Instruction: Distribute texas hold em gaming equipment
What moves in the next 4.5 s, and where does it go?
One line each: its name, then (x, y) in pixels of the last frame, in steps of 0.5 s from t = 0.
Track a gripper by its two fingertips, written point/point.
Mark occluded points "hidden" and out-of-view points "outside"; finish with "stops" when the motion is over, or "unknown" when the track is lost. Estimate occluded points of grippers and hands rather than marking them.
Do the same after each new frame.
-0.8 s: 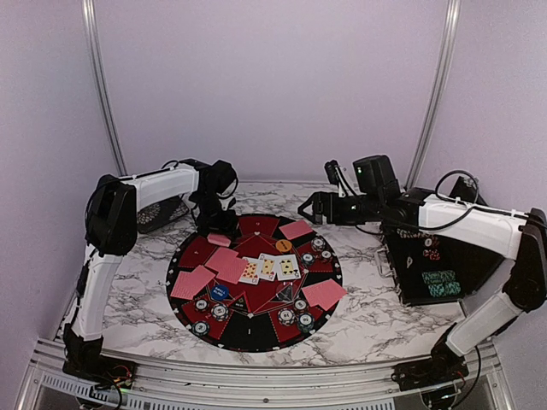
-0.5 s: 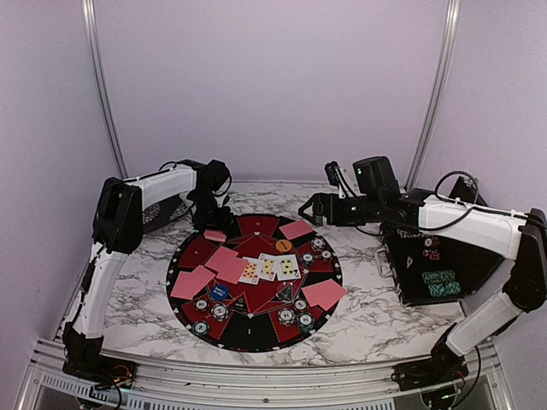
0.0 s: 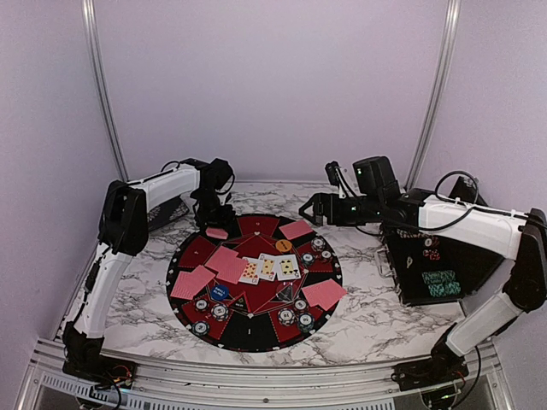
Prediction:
left gripper: (205, 229)/(230, 232) (205, 229)/(231, 232) (201, 225)/(239, 228) (200, 224)/(240, 226) (197, 210)/(236, 215) (216, 181)/(223, 175) (195, 192)/(202, 184) (179, 200)/(187, 190) (178, 199)/(186, 188) (177, 198)/(185, 186)
right gripper: (299, 210)/(305, 218) (299, 210)/(305, 218) (299, 211)/(305, 218) (299, 211)/(306, 219) (304, 209)/(310, 216) (322, 189)/(328, 201) (345, 182)/(351, 197) (362, 177)/(368, 195) (366, 177)/(371, 195) (370, 178)/(374, 196)

